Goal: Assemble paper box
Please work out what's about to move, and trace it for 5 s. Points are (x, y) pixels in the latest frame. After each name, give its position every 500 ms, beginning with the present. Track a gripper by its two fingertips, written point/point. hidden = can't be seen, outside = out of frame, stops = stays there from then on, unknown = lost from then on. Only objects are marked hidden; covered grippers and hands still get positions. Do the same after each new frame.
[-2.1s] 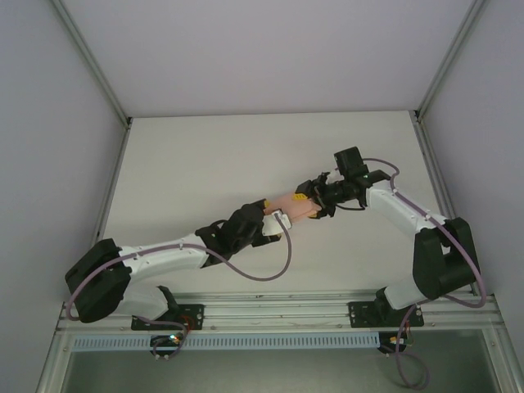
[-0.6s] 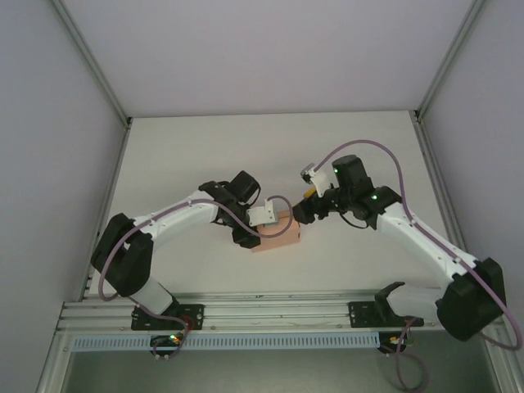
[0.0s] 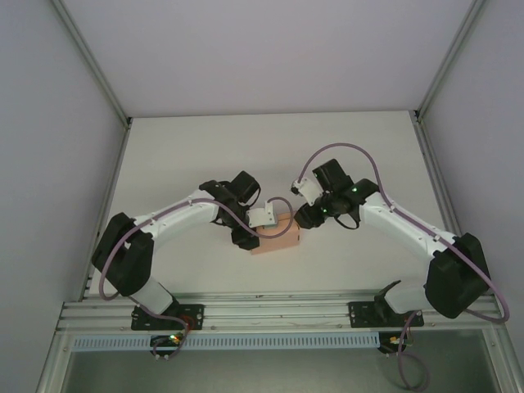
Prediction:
robot's left gripper: (256, 231)/(259, 243) (257, 231)/(259, 243) (256, 231)/(258, 243) (256, 230)/(258, 242) (258, 230)/(260, 242) (258, 228)/(260, 242) (260, 224)/(264, 242) (257, 213)/(266, 242) (242, 210)/(258, 226) (242, 220)/(250, 226) (250, 220)/(250, 220)
robot's right gripper: (297, 217)/(302, 211) (295, 210)/(295, 210) (295, 214)/(295, 214) (296, 217)/(296, 217) (298, 217)/(298, 217) (299, 222)/(299, 222) (302, 223)/(302, 223) (301, 222)/(301, 222) stops

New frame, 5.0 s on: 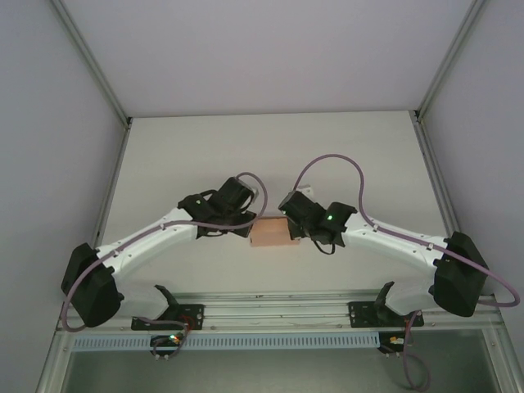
robot's left gripper: (250, 220)/(250, 220) (250, 221)/(250, 221) (249, 220)/(249, 220) (247, 232)/(247, 232) (250, 233)/(250, 233) (250, 233)/(250, 233) (248, 234)/(253, 234) (236, 221)/(253, 221) (251, 227)/(255, 226) stops
robot's right gripper: (299, 219)/(299, 219) (298, 221)/(298, 221) (296, 224)/(296, 224) (295, 225)/(295, 225) (286, 231)/(305, 225) (286, 210)/(307, 205) (285, 222)/(303, 219) (285, 222)/(303, 220) (289, 221)/(302, 221) (300, 220)/(302, 220) (298, 217)/(299, 217)

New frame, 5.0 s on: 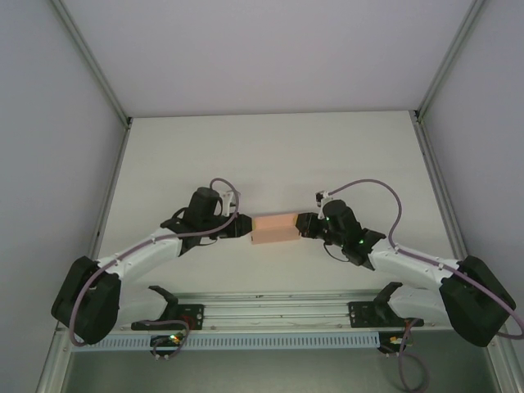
pink paper box: (275, 228) (273, 229) (274, 230) (274, 230) (274, 229) (277, 222) (281, 214) (285, 205) (288, 199) (287, 208) (287, 210)
robot's left gripper: (250, 224)/(254, 223) (245, 223)/(252, 222) (238, 217)/(256, 218) (240, 222)/(252, 222) (245, 222)/(252, 222) (246, 221)/(252, 222) (244, 221)/(252, 222) (225, 217)/(248, 219) (207, 221)/(232, 221) (207, 221)/(232, 221) (223, 222)/(247, 225)
robot's right gripper: (298, 217)/(299, 217) (288, 208)/(308, 204) (275, 218)/(292, 195) (282, 213)/(304, 195) (285, 218)/(306, 201) (267, 242)/(271, 214) (274, 237)/(275, 225) (280, 211)/(283, 200) (286, 205)/(290, 193) (285, 219)/(289, 199) (287, 232)/(297, 203)

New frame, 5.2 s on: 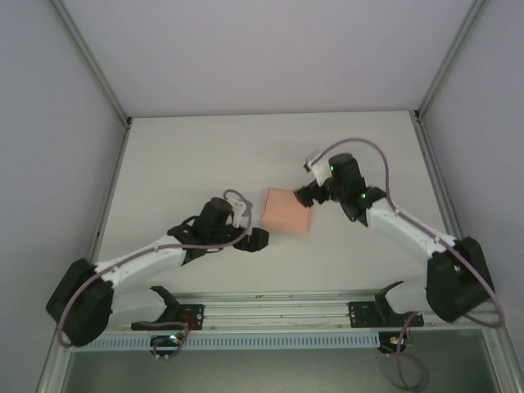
robot's left gripper: (247, 227)/(269, 234) (285, 222)/(305, 232) (286, 218)/(306, 231) (286, 217)/(306, 236) (283, 219)/(303, 234) (281, 216)/(296, 223) (281, 215)/(300, 221) (284, 212)/(304, 220) (276, 213)/(303, 224) (163, 175)/(192, 167) (141, 201)/(169, 193)
robot's right gripper: (298, 187)/(321, 169) (285, 187)/(301, 183) (285, 188)/(294, 186) (285, 188)/(293, 186) (286, 189)/(293, 187) (285, 190)/(292, 189) (285, 189)/(291, 188) (288, 186)/(297, 185) (288, 185)/(304, 184) (317, 156)/(344, 154) (346, 189)/(375, 187)

